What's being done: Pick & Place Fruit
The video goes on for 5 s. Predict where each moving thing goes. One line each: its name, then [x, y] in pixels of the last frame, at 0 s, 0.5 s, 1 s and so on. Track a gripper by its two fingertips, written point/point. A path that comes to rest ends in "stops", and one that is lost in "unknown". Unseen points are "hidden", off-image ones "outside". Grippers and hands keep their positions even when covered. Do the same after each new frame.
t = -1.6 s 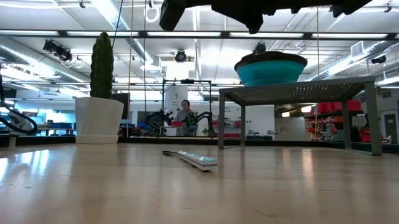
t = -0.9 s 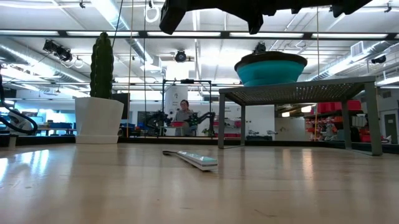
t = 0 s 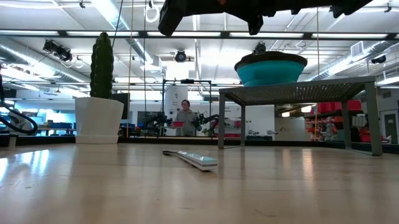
robot's left gripper: outside/[224, 8] outside/[215, 13] [208, 17]/[224, 25] [215, 41]/[229, 43] [212, 50]/[225, 52] [209, 64]/[215, 63] [186, 92]/[173, 92] [185, 116]/[163, 124] [176, 129]/[165, 134] [171, 133]/[170, 134] [176, 144]/[176, 144]
robot's right gripper: outside/[212, 4] [214, 12]/[215, 19] [246, 31]/[250, 30] [263, 43]/[267, 45] [266, 50]/[272, 51] [262, 32]/[263, 41] [271, 31]/[262, 42] [264, 39]/[257, 50] [248, 33]/[239, 47] [238, 27]/[230, 42] [222, 39]/[217, 55]

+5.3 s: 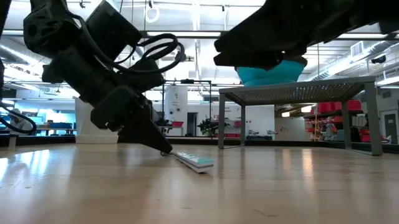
knife with teal and white handle: [190, 161] [188, 162] [188, 162] [188, 162] [188, 162] [188, 162] [189, 163] [191, 165] [193, 165] [200, 162] [200, 161]
robot's left gripper: [170, 153]/[170, 153] [175, 146]/[175, 146] [189, 113]/[189, 113] [145, 106]/[145, 106] [140, 105]/[140, 104] [120, 74]/[119, 73] [76, 60]/[74, 59] [30, 48]/[27, 47] outside outside outside
robot's right gripper: [216, 51]/[215, 63] [221, 61]/[220, 75] [221, 98]/[223, 102] [208, 77]/[212, 85] [170, 109]/[187, 110] [158, 135]/[181, 137] [153, 151]/[181, 147] [145, 128]/[176, 129] [161, 148]/[190, 147] [188, 170]/[207, 164] [198, 173]/[206, 164]

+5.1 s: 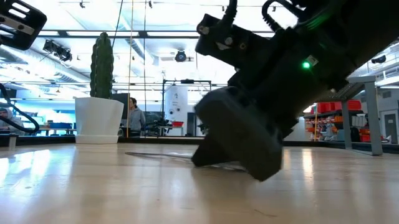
knife with teal and white handle: [199, 161] [199, 160] [203, 159] [205, 159] [206, 159] [207, 159] [216, 142] [229, 114] [248, 69] [266, 23] [283, 10]
robot's left gripper: outside outside outside outside outside outside outside outside outside outside [32, 51]/[28, 50]
robot's right gripper: [200, 166]/[207, 157] [181, 143]/[191, 140] [194, 163]/[203, 159] [205, 171]/[212, 166] [210, 177]/[217, 170] [218, 182]/[228, 176] [224, 181]/[227, 179] [219, 115]/[221, 114] [233, 22]/[235, 23] outside [278, 2]/[280, 4]

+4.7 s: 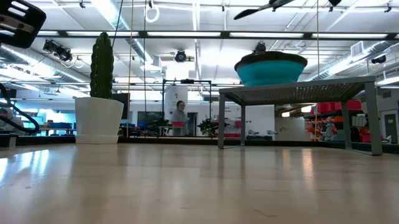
knife with teal and white handle: [273, 5] [290, 14] [305, 29] [312, 36] [317, 43] [328, 59] [335, 75] stops
robot's left gripper: outside [46, 53]/[43, 52] [77, 46]/[74, 46] [119, 50]/[117, 49] [135, 59]/[133, 58] [135, 60]/[133, 59] [135, 60]/[133, 60] [135, 61]/[133, 60] [135, 61]/[133, 61] [135, 61]/[133, 61] [130, 59]/[127, 59]
robot's right gripper: [269, 3]/[271, 5] [282, 4]/[284, 6] [304, 26]/[306, 27] [312, 36]/[315, 37] [314, 40]/[317, 40] [328, 60]/[331, 60] [336, 79]/[339, 80] [330, 85]/[333, 85] [327, 85]/[330, 85] [326, 82]/[331, 83] [323, 81]/[337, 82]

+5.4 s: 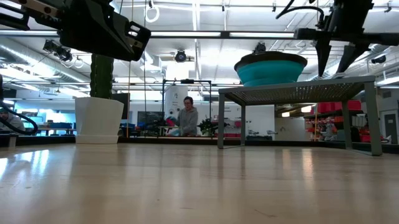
knife with teal and white handle: [333, 77] [333, 77] [333, 78] [331, 79] [327, 80] [323, 79] stops
robot's left gripper: [131, 58]/[128, 58] [130, 58]/[128, 58] [129, 59]/[127, 58] [126, 58]/[124, 57] [121, 60]/[119, 60] [121, 61]/[119, 60] [121, 60]/[118, 60] [120, 60]/[118, 60] [118, 60]/[115, 60] [118, 59]/[116, 58] [163, 44]/[163, 43]
robot's right gripper: [321, 76]/[336, 77] [327, 77]/[337, 78] [331, 84]/[339, 84] [329, 84]/[337, 84] [324, 83]/[331, 84] [321, 78]/[328, 79] [321, 75]/[328, 76] [317, 75]/[331, 78] [306, 74]/[323, 78] [291, 50]/[306, 57] [261, 20]/[266, 34]

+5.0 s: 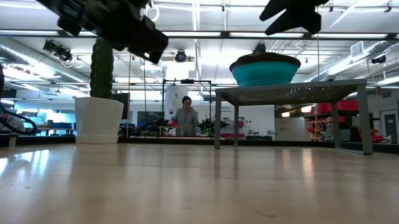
robot's left gripper: [163, 44]/[163, 43] [190, 44]/[190, 44] [170, 38]/[170, 38] [131, 13]/[131, 13] [115, 14]/[115, 14] [105, 1]/[104, 1] [95, 20]/[95, 20] [97, 18]/[97, 18] [99, 21]/[99, 21] [105, 29]/[104, 28] [105, 29]/[104, 28]
robot's right gripper: [261, 20]/[266, 34] [242, 19]/[244, 27] [255, 1]/[254, 7] [307, 7]/[303, 14] [320, 12]/[317, 17] [328, 14]/[326, 20] [332, 10]/[328, 16] [331, 19]/[325, 25] [326, 40]/[321, 44] [324, 49]/[319, 53] [317, 54]/[313, 57]

